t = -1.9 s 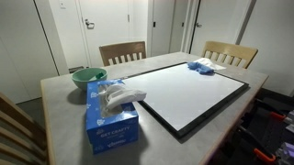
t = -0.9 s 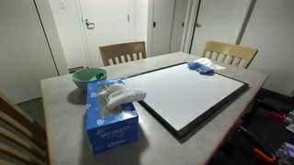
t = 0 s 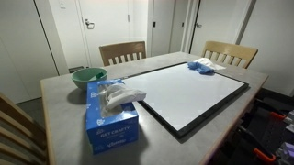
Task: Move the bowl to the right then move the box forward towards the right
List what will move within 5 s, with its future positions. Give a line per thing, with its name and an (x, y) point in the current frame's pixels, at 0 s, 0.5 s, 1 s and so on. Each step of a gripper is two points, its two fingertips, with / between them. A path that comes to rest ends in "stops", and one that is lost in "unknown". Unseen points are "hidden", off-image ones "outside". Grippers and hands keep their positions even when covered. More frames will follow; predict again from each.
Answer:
gripper: outside (173, 2)/outside (165, 10)/(154, 3) (155, 20)/(138, 15) (143, 26)/(124, 20) (138, 33)/(119, 28) (125, 44)/(106, 38) (124, 45)/(105, 40) (115, 63)/(95, 59) (114, 69)/(94, 67) (115, 69)/(96, 68)

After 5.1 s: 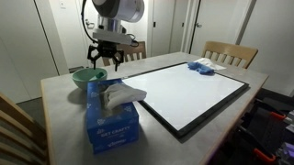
green bowl: (90, 78) (90, 78) (90, 78) (88, 77) (87, 74) (95, 67) (108, 64) (119, 62) (127, 62) (136, 62) (152, 61)
gripper: (115, 71)/(96, 69) (115, 74)/(98, 73) (111, 75)/(102, 75) (108, 77)/(107, 77) (105, 72)/(104, 72) (112, 64)/(111, 64) (126, 63)/(125, 63) (132, 59)/(131, 59) (133, 59)/(132, 59) (142, 60)/(141, 60) (163, 61)/(163, 61)

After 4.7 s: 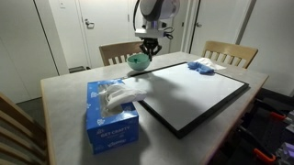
green bowl: (138, 62) (157, 61) (165, 59) (173, 58) (181, 57) (189, 56) (191, 56) stops
gripper: (150, 61)/(150, 61) (167, 61)/(166, 60) (174, 61)/(173, 61) (175, 61)/(175, 61) (181, 60)/(181, 59) (192, 59)/(191, 59) (192, 58)/(192, 58) (191, 58)/(191, 58) (192, 60)/(192, 59) (194, 59)/(195, 57) (192, 54)/(191, 50)

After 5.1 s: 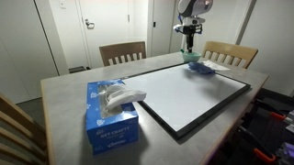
gripper: (191, 53)/(189, 49) (187, 51)/(181, 48) (184, 51)/(177, 48) (177, 50)/(166, 49) (166, 50)/(153, 49) (168, 50)/(155, 50) (159, 48)/(144, 50) (148, 45)/(131, 46) (143, 46)/(126, 48) (125, 50)/(106, 50) (125, 52)/(105, 54)

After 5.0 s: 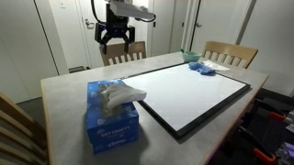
blue tissue box: (112, 115) (112, 115) (112, 115) (112, 115) (112, 115) (112, 115) (112, 115) (112, 115) (111, 114) (108, 111) (106, 109)
gripper: (125, 52)/(105, 54) (124, 57)/(103, 59) (135, 67)/(115, 73) (146, 67)/(129, 76) (133, 68)/(118, 78) (126, 68)/(110, 77) (126, 70)/(110, 80) (124, 80)/(106, 89) (130, 84)/(112, 94) (123, 83)/(105, 92) (118, 84)/(99, 92)

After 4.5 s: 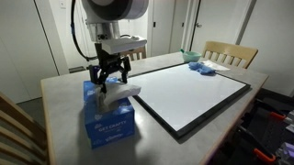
blue tissue box: (108, 111) (106, 109) (105, 107) (104, 103) (105, 95) (108, 82) (117, 73) (127, 67) (132, 64) (138, 62) (142, 59)
gripper: (124, 83)/(105, 92) (118, 84)/(99, 92) (117, 85)/(100, 92) (113, 86)/(104, 90) (113, 80)/(105, 83) (116, 70)/(112, 71) (131, 66)/(127, 67) (141, 65)/(139, 65) (145, 64)/(145, 64) (150, 63)/(149, 63) (154, 60)/(153, 60)

